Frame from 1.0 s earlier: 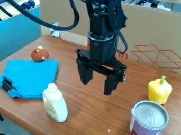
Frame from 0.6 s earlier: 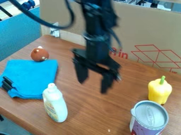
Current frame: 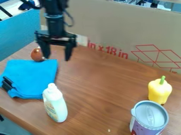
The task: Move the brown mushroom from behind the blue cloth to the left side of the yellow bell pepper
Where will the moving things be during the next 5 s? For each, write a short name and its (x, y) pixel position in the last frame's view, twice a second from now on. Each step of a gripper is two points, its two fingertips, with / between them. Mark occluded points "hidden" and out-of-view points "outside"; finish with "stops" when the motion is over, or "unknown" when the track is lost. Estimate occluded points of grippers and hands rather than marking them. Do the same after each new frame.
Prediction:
brown toy mushroom: (40, 54) (40, 54) (40, 54) (40, 54) (40, 54) (40, 54) (41, 54) (43, 53) (46, 54) (49, 53) (69, 42)
black robot gripper: (47, 58)/(67, 60) (23, 48)/(43, 46) (12, 47)/(32, 45) (11, 45)/(30, 41) (16, 48)/(34, 43) (24, 49)/(40, 45) (36, 49)/(53, 47) (40, 50)/(51, 49) (44, 51)/(48, 50) (49, 49)/(52, 49) (71, 35)/(74, 35)

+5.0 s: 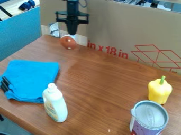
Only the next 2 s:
brown toy mushroom: (69, 42) (95, 57) (112, 68) (121, 75) (125, 82)
black robot gripper: (71, 35)/(74, 35) (97, 50)/(100, 51) (116, 60)/(119, 61) (124, 67)/(127, 68) (126, 72)/(132, 73)

